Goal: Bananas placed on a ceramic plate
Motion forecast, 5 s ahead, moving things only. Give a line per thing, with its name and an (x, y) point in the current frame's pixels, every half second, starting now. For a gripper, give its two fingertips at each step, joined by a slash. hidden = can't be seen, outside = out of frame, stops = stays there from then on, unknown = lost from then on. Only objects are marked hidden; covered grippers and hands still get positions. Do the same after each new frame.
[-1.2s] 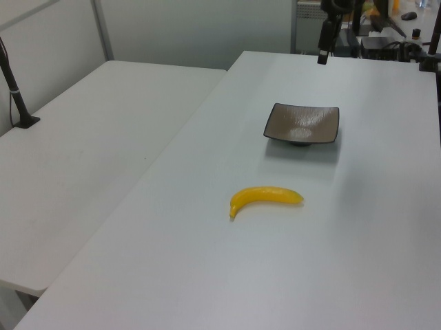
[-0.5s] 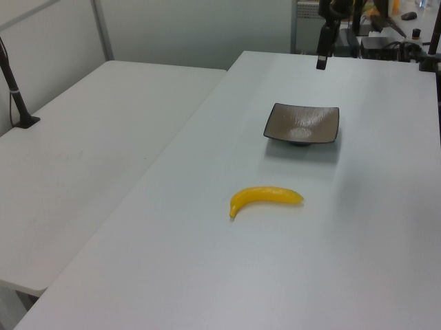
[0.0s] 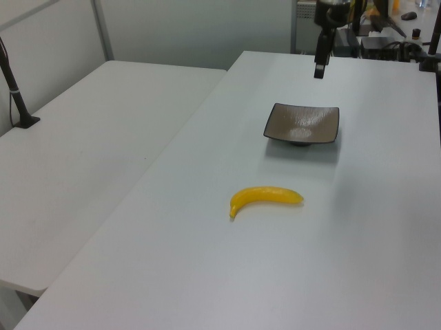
yellow banana: (264, 197) (264, 197) (264, 197) (264, 197) (264, 197) (264, 197) (264, 197) (264, 194) (263, 179) (266, 133) (294, 86)
gripper: (324, 65)/(319, 77) (303, 93)/(296, 108) (278, 133)/(272, 149) (273, 156)/(268, 174) (274, 171)/(272, 192) (274, 175)/(272, 195) (272, 181)/(272, 198) (273, 188)/(273, 196) (269, 179)/(269, 188) (274, 130)/(274, 138) (302, 79)/(302, 84)

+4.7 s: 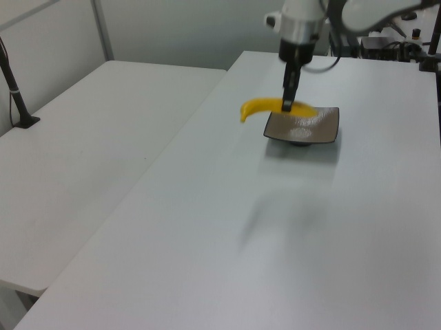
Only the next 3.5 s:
yellow banana: (277, 107) (302, 77) (303, 89) (302, 109) (304, 119) (303, 120) stops
gripper: (285, 107)/(284, 114) (310, 72)/(311, 77) (314, 80)/(317, 84) (306, 106)/(308, 111) (308, 115)/(310, 120) (311, 84)/(314, 97) (331, 48)/(324, 60) (335, 43)/(328, 56)

